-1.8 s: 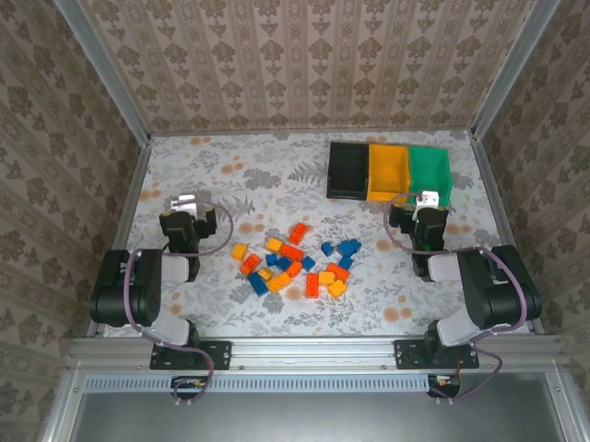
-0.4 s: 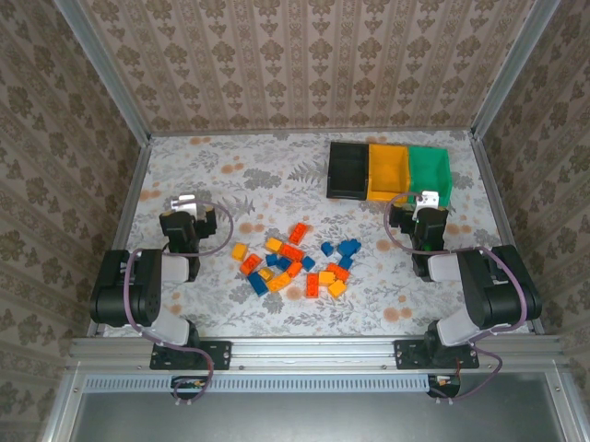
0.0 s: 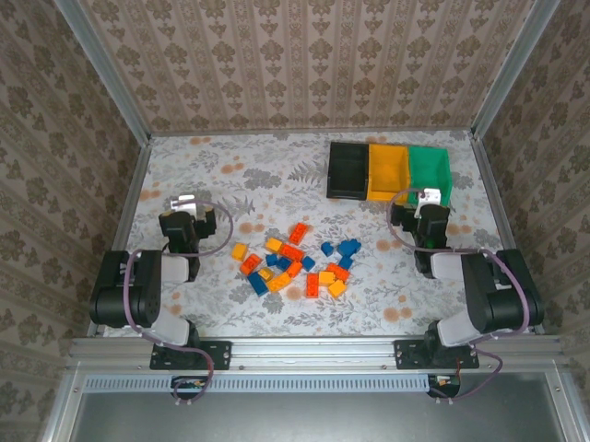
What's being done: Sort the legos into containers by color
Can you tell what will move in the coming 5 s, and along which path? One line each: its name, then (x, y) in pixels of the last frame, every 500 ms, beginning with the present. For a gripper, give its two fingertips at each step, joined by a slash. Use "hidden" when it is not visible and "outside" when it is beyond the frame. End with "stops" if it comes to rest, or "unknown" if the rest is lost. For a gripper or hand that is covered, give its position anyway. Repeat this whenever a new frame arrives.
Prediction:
joined black, yellow and green bins: (389, 173) (389, 173) (389, 173) (385, 172) (381, 170) (329, 184) (306, 197) (307, 203) stops
robot's left gripper: (173, 213)/(205, 210) (153, 190)/(187, 178) (150, 200)/(171, 176) (186, 199)/(210, 180) (190, 204)/(216, 186) (192, 211)/(218, 195) (191, 219)/(217, 203) (192, 221)/(218, 205) (200, 222)/(227, 207) stops
robot's right gripper: (401, 203)/(433, 206) (430, 179)/(461, 195) (424, 164)/(451, 182) (401, 165)/(421, 175) (397, 177)/(400, 178) (334, 190)/(340, 191) (323, 202)/(329, 202) (318, 208)/(338, 209) (315, 227)/(336, 225) (318, 242)/(332, 238) (322, 246)/(328, 244)

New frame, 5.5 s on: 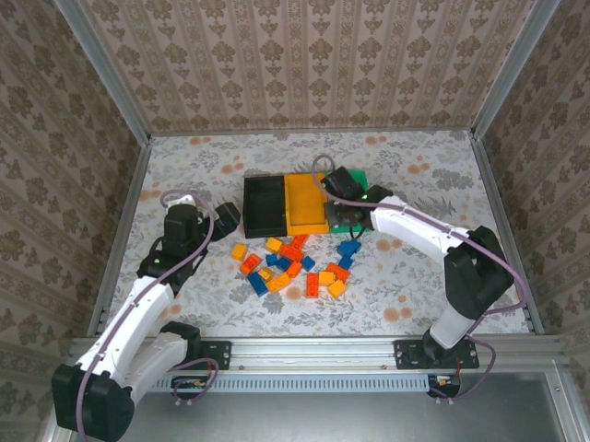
square yellow brick: (240, 251) hidden hidden hidden hidden hidden (266, 203) (270, 202) stops
robot's left gripper: (204, 223)/(231, 209) (202, 229)/(229, 214) (212, 243)/(236, 232) (224, 253)/(249, 250) (228, 249)/(245, 247) (230, 243)/(240, 242) (257, 190)/(267, 190) (252, 185)/(276, 184) (237, 203)/(270, 201) (221, 222)/(254, 218) (215, 229)/(248, 225)
robot's right gripper: (335, 214)/(341, 214) (339, 190)/(355, 191) (336, 191)/(358, 193) (337, 199)/(359, 201) (338, 197)/(360, 199) (340, 195)/(361, 198) (344, 204)/(366, 207) (346, 211)/(369, 214) (315, 265)/(336, 259) (304, 301)/(325, 293) (301, 290)/(319, 285)

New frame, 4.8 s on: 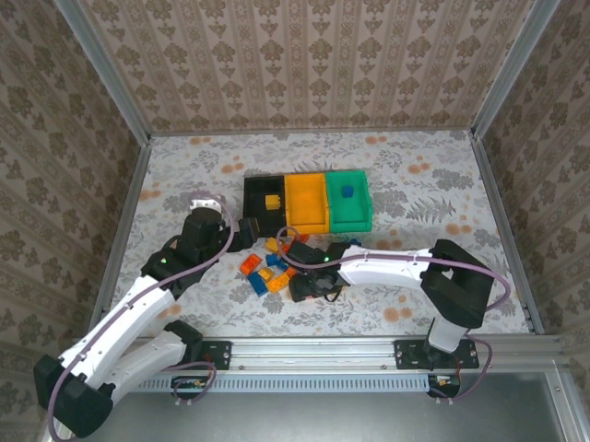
long orange brick: (313, 285) hidden hidden hidden hidden (307, 207) stops
small blue brick: hidden hidden (348, 262) (348, 262) (348, 262) (348, 262) (348, 262) (355, 268) hidden (343, 202) (340, 198)
square blue brick: hidden (347, 248) (347, 248) hidden hidden hidden hidden hidden (360, 250) stops
robot's left gripper: (217, 227)/(250, 223) (211, 229)/(244, 224) (211, 234)/(243, 228) (210, 237)/(242, 230) (213, 237)/(244, 230) (215, 235)/(246, 228) (215, 235)/(246, 227) (214, 234)/(245, 226) (216, 235)/(246, 227) (217, 241)/(248, 233) (229, 259)/(256, 254)
robot's right gripper: (299, 292)/(321, 287) (308, 293)/(318, 290) (304, 250)/(314, 248) (304, 204)/(314, 203) (311, 213)/(334, 212) (337, 247)/(361, 250) (341, 251)/(360, 256) (352, 260)/(363, 263) (347, 212)/(357, 215) (340, 192)/(359, 196) (337, 196)/(359, 200)

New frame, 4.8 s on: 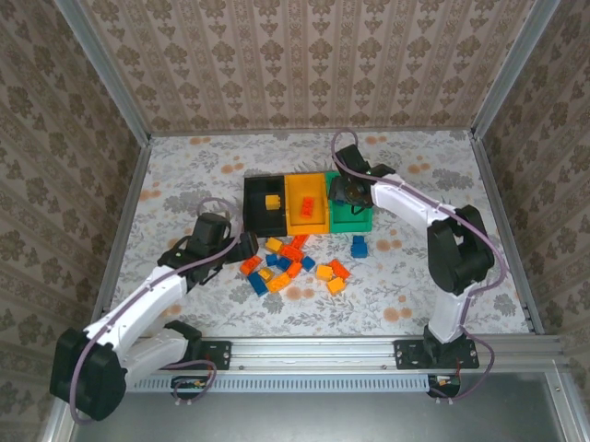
long orange brick: (250, 264) (249, 257) hidden (251, 255) hidden hidden hidden (315, 206) hidden (313, 205) (313, 205)
robot's left gripper: (224, 248)/(251, 242) (232, 266)/(259, 264) (232, 265)/(257, 264) (239, 249)/(263, 248) (240, 250)/(259, 248) (244, 253)/(254, 253) (288, 203)/(298, 204) (299, 190)/(317, 192) (283, 187)/(315, 190) (250, 231)/(282, 232) (243, 235)/(275, 234)
robot's right gripper: (337, 193)/(359, 197) (339, 200)/(361, 204) (339, 199)/(361, 204) (341, 198)/(363, 204) (341, 198)/(363, 203) (344, 195)/(366, 201) (355, 210)/(377, 217) (359, 219)/(382, 226) (335, 244)/(359, 245) (323, 286)/(346, 279) (331, 287)/(344, 282)

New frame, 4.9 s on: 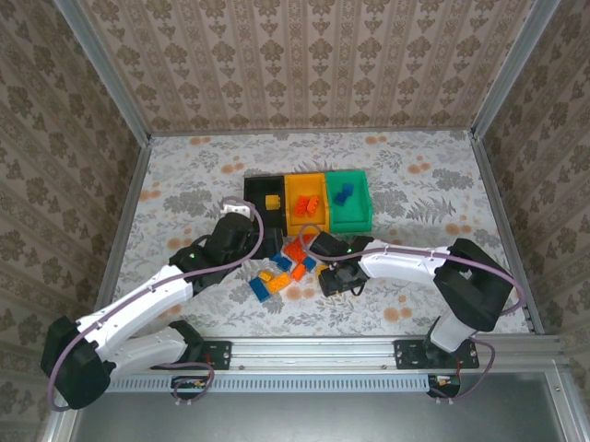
square yellow brick: (336, 285) hidden hidden (262, 213) stops
robot's left gripper: (243, 234)/(275, 234) (236, 240)/(269, 238) (222, 255)/(254, 251) (224, 258)/(255, 254) (225, 256)/(256, 251) (228, 254)/(259, 249) (228, 254)/(258, 249) (228, 254)/(259, 249) (226, 256)/(257, 251) (237, 258)/(266, 257) (252, 271)/(279, 277)
robot's right gripper: (329, 287)/(346, 281) (321, 269)/(334, 265) (261, 208)/(273, 205) (253, 199)/(274, 195) (306, 229)/(333, 225) (346, 249)/(372, 250) (352, 247)/(366, 247) (346, 217)/(360, 218) (339, 192)/(355, 194) (336, 195)/(362, 199) (342, 213)/(368, 217)

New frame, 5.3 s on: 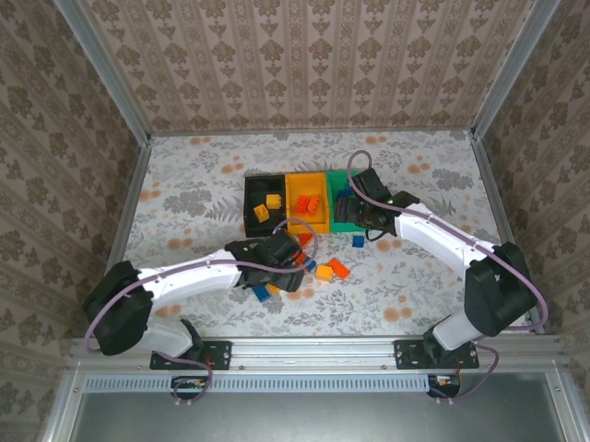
long yellow brick: (278, 283) (278, 284) hidden hidden (274, 215) stops
robot's left gripper: (271, 267)/(294, 277) (275, 273)/(292, 283) (281, 284)/(291, 292) (276, 235)/(286, 238) (260, 197)/(273, 198) (253, 183)/(287, 187) (246, 230)/(279, 234) (238, 238)/(271, 240) (234, 240)/(267, 241) (229, 245)/(262, 245) (226, 252)/(258, 251)
robot's right gripper: (343, 212)/(368, 217) (346, 210)/(371, 215) (347, 207)/(373, 213) (349, 204)/(375, 210) (351, 210)/(377, 216) (342, 225)/(368, 228) (315, 269)/(337, 260) (307, 271)/(323, 263) (316, 284)/(329, 277) (302, 259)/(311, 254) (260, 200)/(269, 197)

